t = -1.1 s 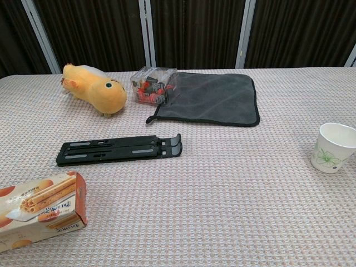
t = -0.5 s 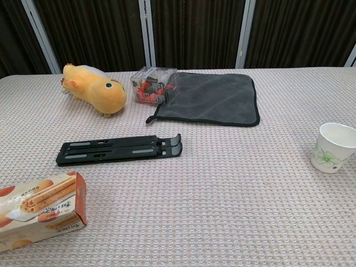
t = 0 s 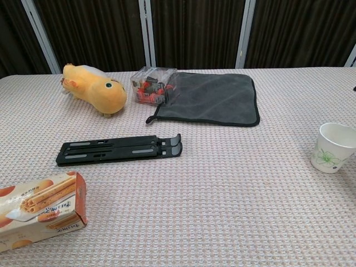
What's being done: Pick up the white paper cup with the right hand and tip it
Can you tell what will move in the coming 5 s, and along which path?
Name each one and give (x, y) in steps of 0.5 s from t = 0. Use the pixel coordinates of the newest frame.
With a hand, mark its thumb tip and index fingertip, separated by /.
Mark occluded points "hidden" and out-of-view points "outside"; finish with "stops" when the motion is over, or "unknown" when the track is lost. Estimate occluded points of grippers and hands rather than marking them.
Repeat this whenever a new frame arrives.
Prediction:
white paper cup with green flower print: (334, 147) (334, 147) (334, 147) (329, 146) (310, 142) (317, 142) (326, 142) (326, 141) (327, 141) (310, 140) (294, 143)
right robot hand: (355, 139)/(354, 90) (355, 152)/(329, 108) (345, 161)/(324, 121) (336, 155)/(326, 126) (315, 150)/(311, 121) (322, 152)/(316, 113) (324, 155)/(316, 113) (314, 158)/(306, 124) (311, 158)/(308, 131) (297, 149)/(296, 124) (282, 142)/(283, 118)

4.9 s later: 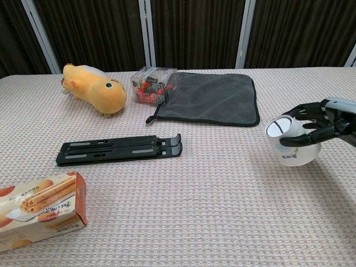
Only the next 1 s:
white paper cup with green flower print: (293, 142) (301, 146) (309, 155)
right robot hand: (280, 141)/(281, 117) (289, 146)/(290, 122) (306, 153)/(311, 129)

